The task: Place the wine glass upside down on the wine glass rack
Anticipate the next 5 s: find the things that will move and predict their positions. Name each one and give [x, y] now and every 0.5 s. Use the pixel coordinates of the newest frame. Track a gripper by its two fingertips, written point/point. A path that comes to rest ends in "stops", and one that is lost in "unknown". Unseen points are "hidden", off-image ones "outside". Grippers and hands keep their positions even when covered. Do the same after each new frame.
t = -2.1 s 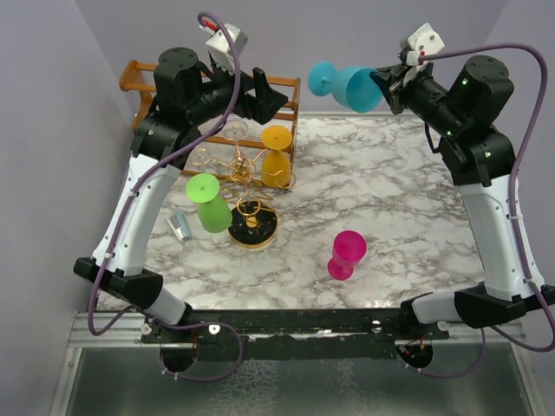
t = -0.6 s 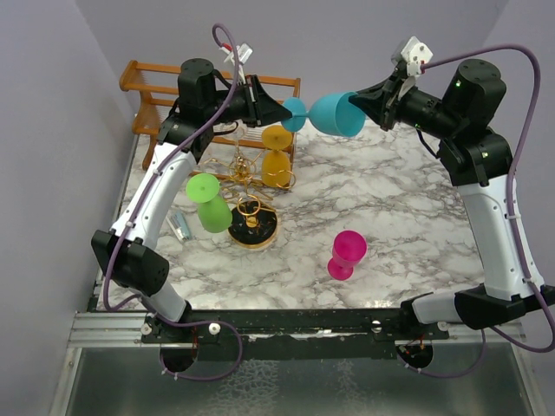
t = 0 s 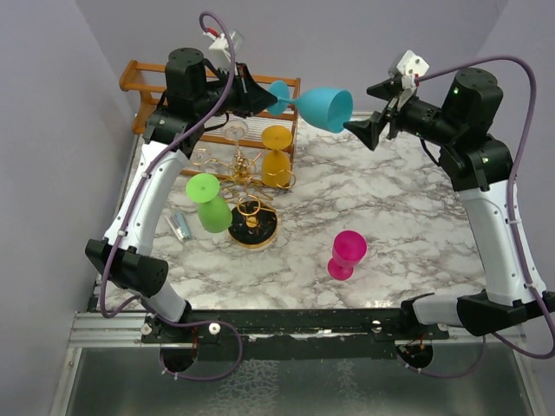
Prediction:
blue wine glass: [316, 107] [311, 153] [307, 199] [285, 223] [277, 218] [272, 214] [268, 210] [269, 207] [275, 208] [280, 212] [284, 208]
robot's left gripper: [274, 97]/[275, 97] [275, 99]/[276, 99] [298, 149]/[298, 150] [288, 184]/[288, 185] [282, 177]/[281, 178] [276, 172]/[276, 173] [273, 170]/[273, 171] [277, 168]/[277, 168] [281, 169]/[281, 170] [286, 174]/[286, 175] [287, 177]/[286, 183]
robot's right gripper: [344, 122]/[365, 90] [382, 110]/[417, 80] [383, 116]/[417, 90] [380, 122]/[413, 96] [379, 124]/[411, 98] [379, 125]/[411, 99] stops

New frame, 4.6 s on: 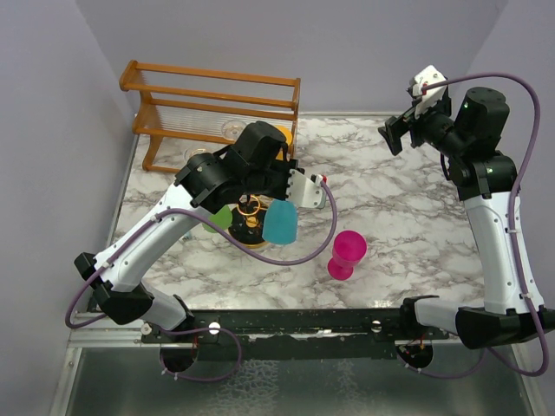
blue wine glass: [281, 213] [285, 206] [287, 203] [287, 205] [290, 201] stops
pink wine glass: [347, 254] [347, 254] [347, 254] [347, 254] [347, 254] [347, 254] [350, 251] [365, 212] [384, 134] [365, 83] [332, 89]
robot's left gripper: [287, 175]/[287, 177] [287, 177]/[286, 184] [290, 176]/[288, 191] [290, 176]/[288, 195] [290, 173]/[288, 197] [262, 133]/[272, 174] [245, 116]/[262, 154] [231, 105]/[255, 142] [211, 93]/[243, 120] [206, 85]/[239, 102] [239, 86]/[261, 92]
robot's right gripper: [379, 128]/[411, 102] [379, 129]/[411, 104] [373, 142]/[399, 114] [358, 186]/[372, 159] [351, 216]/[358, 189] [354, 241]/[358, 218] [352, 238]/[354, 231] [365, 200]/[366, 199] [391, 119]/[392, 118] [391, 62]/[393, 61] [348, 72]/[349, 70]

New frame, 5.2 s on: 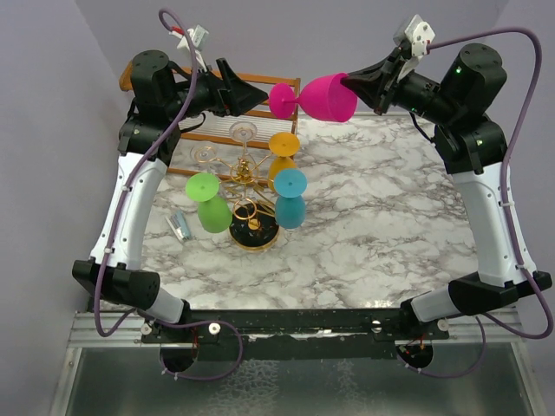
pink wine glass: [317, 98] [316, 102] [314, 106] [303, 101] [283, 112] [257, 144] [233, 199] [216, 222] [210, 223] [216, 221] [220, 219]
robot's left gripper: [249, 92]/[266, 93] [270, 101]/[275, 101] [275, 106]/[275, 106] [265, 96]/[266, 96] [235, 77]/[236, 77] [217, 106]/[218, 107] [207, 158]/[208, 159] [198, 188]/[198, 189] [204, 186]/[204, 187] [215, 184]/[215, 184] [222, 184]/[221, 185]
robot's right gripper: [342, 78]/[343, 76] [338, 82]/[339, 81] [336, 85]/[337, 83] [331, 109]/[344, 82] [342, 125]/[361, 84] [344, 132]/[363, 89] [343, 138]/[361, 96] [341, 141]/[359, 100] [339, 148]/[355, 109] stops

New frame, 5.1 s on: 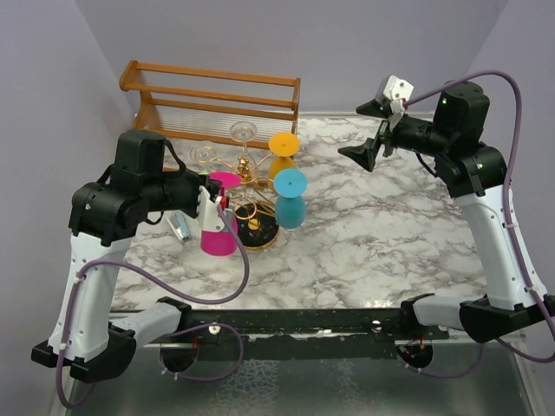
pink wine glass: [220, 218] [225, 213] [230, 211] [234, 211] [237, 212] [237, 213] [237, 217] [236, 221] [237, 224] [237, 228] [237, 230]
robot's left gripper: [223, 184]/[223, 185] [229, 182]/[229, 182] [236, 181]/[236, 182] [241, 182]/[241, 182] [244, 183]/[244, 183] [245, 184]/[245, 185] [245, 189]/[245, 190] [245, 194]/[245, 194] [247, 197]/[246, 198] [246, 203]/[246, 204] [246, 206]/[246, 206]

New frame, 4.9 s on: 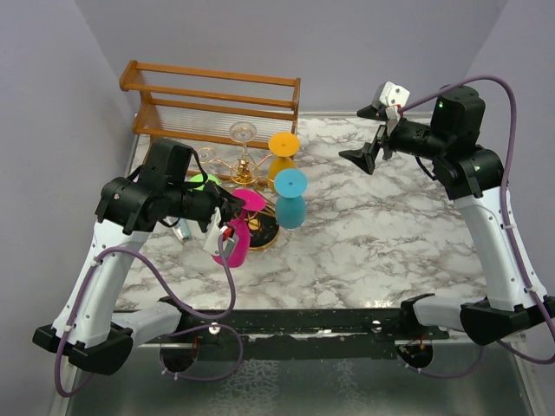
pink wine glass: [237, 230] [237, 231] [236, 233] [238, 233] [244, 228] [254, 219] stops
robot's left gripper: [247, 205]/[246, 206] [246, 207]/[246, 207] [245, 207]/[245, 208] [245, 210]/[244, 212] [245, 211]/[243, 216] [245, 211]/[241, 220] [246, 196]/[234, 236] [190, 123]/[219, 160] [124, 94]/[173, 103] [103, 100]/[150, 98] [113, 118]/[157, 116]
robot's right gripper: [340, 152]/[356, 113] [340, 153]/[356, 115] [340, 153]/[356, 115] [339, 154]/[355, 117] [339, 154]/[355, 117] [339, 155]/[355, 117] [340, 153]/[357, 116] [350, 143]/[373, 110] [364, 132]/[397, 111] [375, 115]/[414, 98] [398, 119]/[440, 102]

